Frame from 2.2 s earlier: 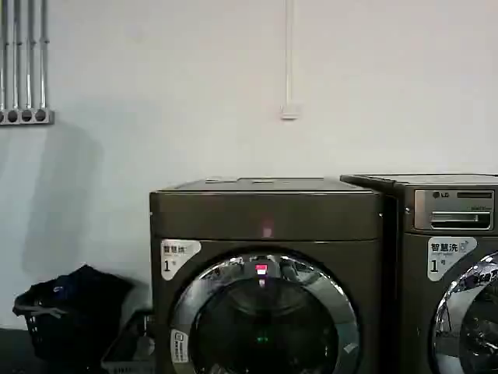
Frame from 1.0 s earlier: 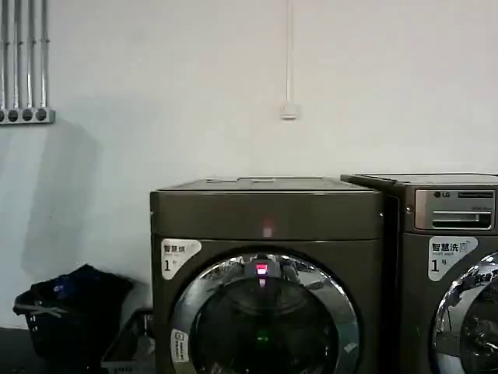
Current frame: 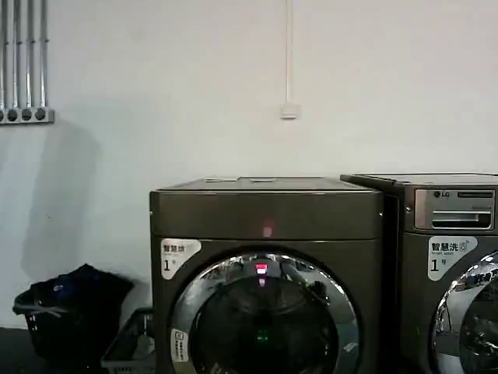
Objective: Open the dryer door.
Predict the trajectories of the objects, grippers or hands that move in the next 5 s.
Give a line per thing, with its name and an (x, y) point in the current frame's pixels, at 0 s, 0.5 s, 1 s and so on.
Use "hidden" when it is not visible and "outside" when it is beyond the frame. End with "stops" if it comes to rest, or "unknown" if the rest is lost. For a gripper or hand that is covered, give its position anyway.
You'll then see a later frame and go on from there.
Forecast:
round chrome-rimmed dryer door: (265, 331) (265, 331) (265, 331) (265, 331) (265, 331) (265, 331) (265, 331) (264, 332) (261, 339) (262, 345) (263, 350)

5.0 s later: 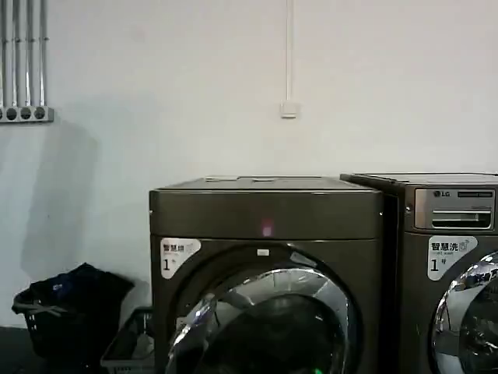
round chrome-rimmed dryer door: (263, 350) (267, 354) (276, 358) (285, 362) (288, 363) (289, 363) (290, 363) (294, 364) (300, 365) (321, 369) (350, 371)

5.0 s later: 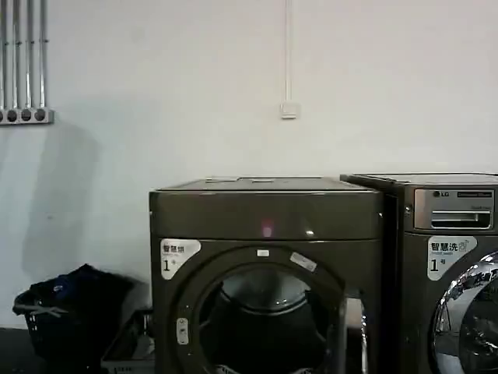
round chrome-rimmed dryer door: (350, 371) (379, 371) (405, 370) (428, 368) (436, 365) (440, 363) stops

